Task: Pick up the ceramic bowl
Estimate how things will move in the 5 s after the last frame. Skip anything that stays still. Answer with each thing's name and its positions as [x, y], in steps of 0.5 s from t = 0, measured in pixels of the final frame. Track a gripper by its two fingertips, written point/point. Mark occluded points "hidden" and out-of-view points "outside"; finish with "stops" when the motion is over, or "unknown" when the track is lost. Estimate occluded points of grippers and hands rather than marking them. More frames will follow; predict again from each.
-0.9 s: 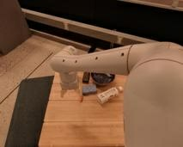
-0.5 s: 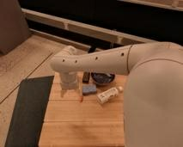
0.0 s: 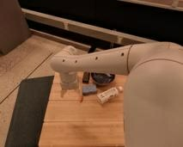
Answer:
robot's right gripper: [64, 97]/[81, 95] [64, 97]/[81, 95] [64, 97]/[81, 95] [71, 85]/[88, 82] [79, 70]/[96, 65] [87, 68]/[103, 65] [97, 66]/[112, 64] [104, 66]/[119, 65] [109, 68]/[124, 68] [107, 67]/[122, 66] [106, 71]/[120, 71]

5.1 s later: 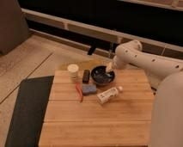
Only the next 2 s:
robot's right gripper: [107, 72]/[121, 72] [105, 75]/[119, 75] [106, 81]/[119, 81] [108, 81]/[112, 80] [113, 75]/[114, 75]

